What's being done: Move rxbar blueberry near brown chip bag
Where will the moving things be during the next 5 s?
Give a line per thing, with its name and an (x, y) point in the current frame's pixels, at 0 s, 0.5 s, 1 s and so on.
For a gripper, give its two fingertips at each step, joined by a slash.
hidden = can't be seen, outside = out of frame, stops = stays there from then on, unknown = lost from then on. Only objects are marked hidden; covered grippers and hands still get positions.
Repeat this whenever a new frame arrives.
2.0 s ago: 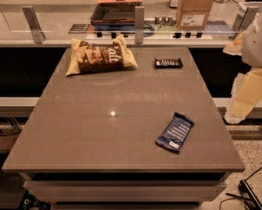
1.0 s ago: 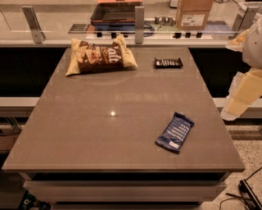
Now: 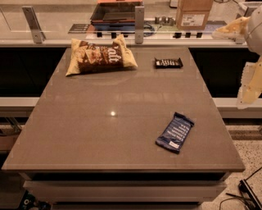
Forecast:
robot gripper with yellow fingers: (212, 35)/(242, 107) (202, 41)/(243, 111) (197, 46)/(241, 114) (184, 58)/(236, 119) (171, 71)/(231, 124) (159, 84)/(225, 130) (149, 98)/(215, 134) (143, 106)/(208, 139) (142, 109)/(204, 141) (146, 113)/(201, 142) (158, 119)/(198, 141)

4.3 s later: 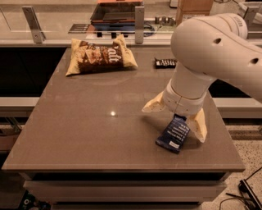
blue RXBAR blueberry bar: (175, 133) (177, 134) (179, 135) (180, 135) (179, 131) (179, 124) (180, 110) (176, 91) (156, 86) (150, 83) (145, 81)
robot gripper with yellow fingers: (142, 110)/(203, 142) (154, 117)/(199, 141) (166, 124)/(195, 140) (173, 128)/(192, 139) (172, 125)/(191, 136) (172, 118)/(190, 129) (174, 105)/(192, 115) (169, 86)/(186, 95) (163, 73)/(166, 74) (155, 66)/(158, 67) (147, 59)/(149, 61)

